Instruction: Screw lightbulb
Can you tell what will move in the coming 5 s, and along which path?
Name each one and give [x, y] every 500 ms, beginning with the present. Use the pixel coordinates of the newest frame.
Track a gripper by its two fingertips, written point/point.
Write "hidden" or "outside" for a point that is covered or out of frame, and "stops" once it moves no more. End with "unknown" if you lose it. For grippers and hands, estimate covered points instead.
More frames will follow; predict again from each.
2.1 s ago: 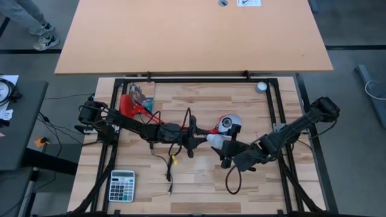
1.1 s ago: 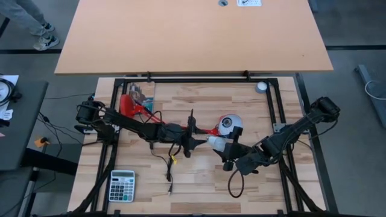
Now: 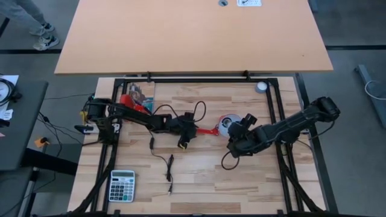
right gripper: [226, 135]/[235, 125] [224, 133]/[234, 123] [224, 133]/[234, 123] [224, 133]/[235, 124] [224, 133]/[235, 124] [224, 133]/[235, 124] [224, 133]/[235, 124] [224, 132]/[235, 125] [224, 130]/[236, 127] [224, 128]/[237, 130] [224, 126]/[237, 131]

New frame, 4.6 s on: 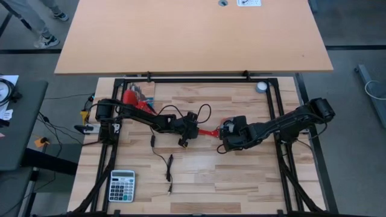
right gripper: [224, 127]/[237, 131] [224, 125]/[238, 131] [229, 142]/[242, 131] [230, 146]/[241, 129] [228, 141]/[237, 126] [227, 138]/[236, 125] [227, 136]/[236, 125] [225, 133]/[238, 127] [224, 130]/[238, 131] [223, 129]/[239, 133] [227, 145]/[240, 130]

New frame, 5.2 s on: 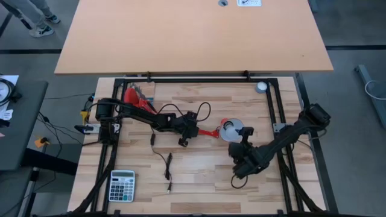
right gripper: [230, 149]/[241, 132] [228, 143]/[237, 127] [228, 139]/[236, 126] [227, 137]/[236, 125] [225, 134]/[237, 127] [225, 134]/[239, 129] [227, 140]/[240, 130] [228, 146]/[240, 131] [228, 142]/[236, 125] [227, 139]/[234, 125] [227, 138]/[234, 125]

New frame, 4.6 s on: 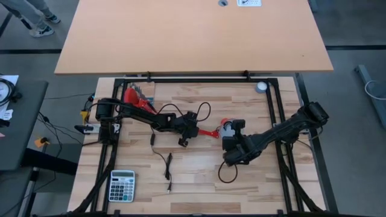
right gripper: [227, 139]/[233, 125] [227, 138]/[234, 125] [227, 137]/[235, 125] [225, 133]/[237, 128] [224, 132]/[238, 130] [227, 140]/[238, 129] [228, 142]/[237, 126] [227, 138]/[235, 125] [226, 137]/[235, 125] [224, 134]/[237, 128] [224, 130]/[238, 131]

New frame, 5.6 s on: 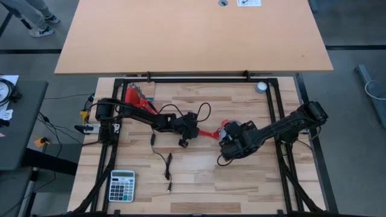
right gripper: [222, 134]/[238, 130] [226, 138]/[235, 125] [228, 140]/[234, 124] [227, 138]/[234, 124] [227, 137]/[233, 124] [224, 135]/[236, 127] [224, 136]/[237, 126] [227, 141]/[236, 125] [229, 142]/[235, 125] [228, 138]/[233, 124] [227, 136]/[234, 124]

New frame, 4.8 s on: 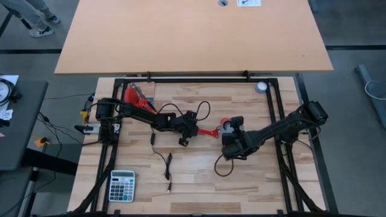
right gripper: [227, 137]/[233, 124] [226, 136]/[235, 125] [224, 134]/[236, 127] [223, 136]/[238, 127] [227, 139]/[235, 124] [227, 138]/[235, 124] [226, 137]/[236, 125] [226, 136]/[236, 126] [225, 134]/[238, 128] [226, 134]/[241, 130] [234, 142]/[249, 133]

